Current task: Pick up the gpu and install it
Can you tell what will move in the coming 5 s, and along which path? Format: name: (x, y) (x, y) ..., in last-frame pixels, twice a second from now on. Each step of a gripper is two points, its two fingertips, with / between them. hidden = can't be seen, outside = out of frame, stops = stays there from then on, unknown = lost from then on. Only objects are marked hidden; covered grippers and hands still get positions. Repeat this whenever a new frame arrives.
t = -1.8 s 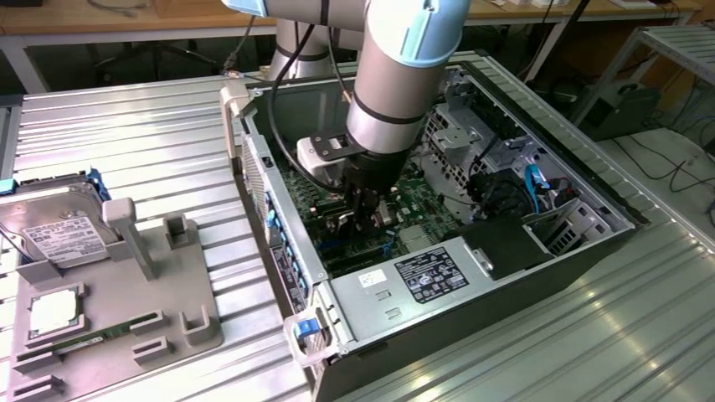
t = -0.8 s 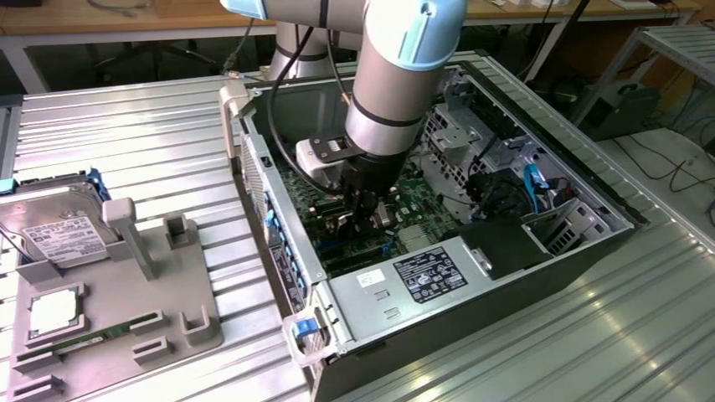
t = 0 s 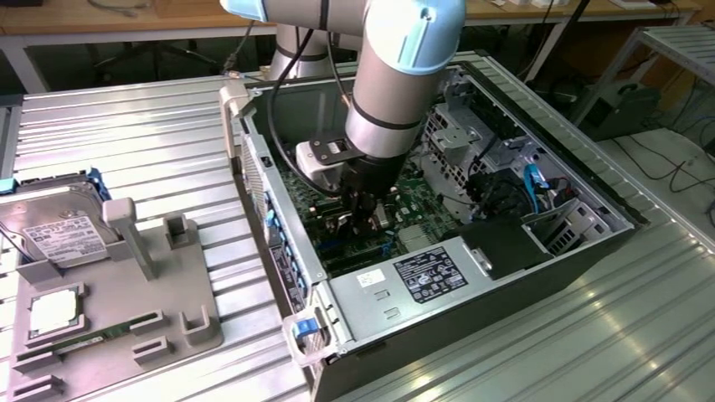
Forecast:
gripper: (347, 222)/(353, 233) (347, 217)/(354, 232) (349, 210)/(356, 224) (351, 202)/(359, 217) (352, 198)/(360, 213) (355, 205)/(356, 207) (356, 206)/(356, 206) (355, 206)/(355, 206) (343, 209)/(343, 209) (335, 211)/(335, 211) (333, 212)/(333, 212)

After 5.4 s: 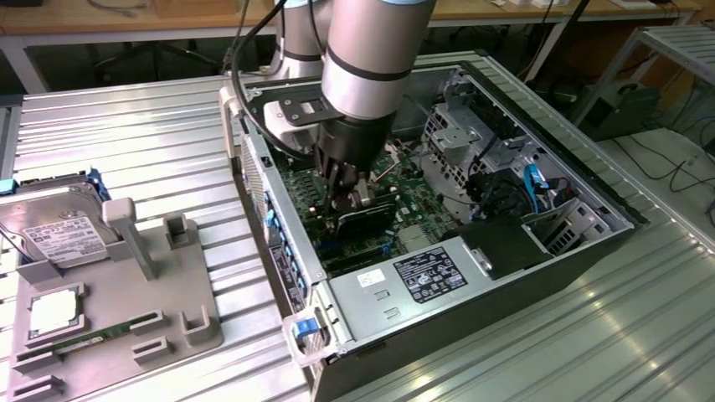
gripper: (332, 211)/(333, 211) (332, 209)/(332, 209) (325, 212)/(325, 213) (320, 211)/(320, 211) (317, 210)/(317, 210) (318, 209)/(318, 209) (312, 208)/(312, 209) (307, 208)/(308, 208) (305, 209)/(305, 209) stops

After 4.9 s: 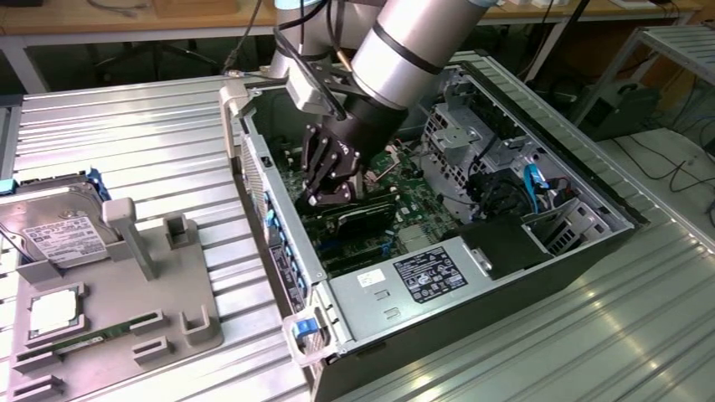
gripper: (302, 211)/(302, 211) (299, 213)/(299, 213) (298, 213)/(298, 213) (298, 214)/(298, 215) (298, 216)/(298, 216) (297, 218)/(297, 218) (298, 221)/(298, 221) stops

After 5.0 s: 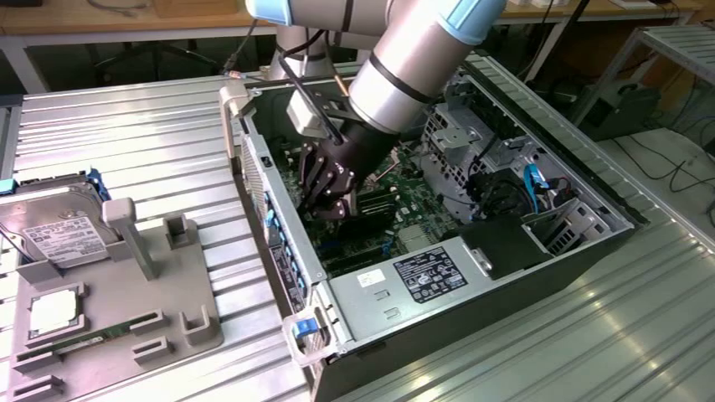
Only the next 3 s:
gripper: (297, 225)/(297, 225) (301, 227)/(301, 228) (309, 225)/(309, 225) (314, 220)/(314, 221) (316, 216)/(316, 216) (318, 210)/(318, 210) (319, 206)/(319, 207)

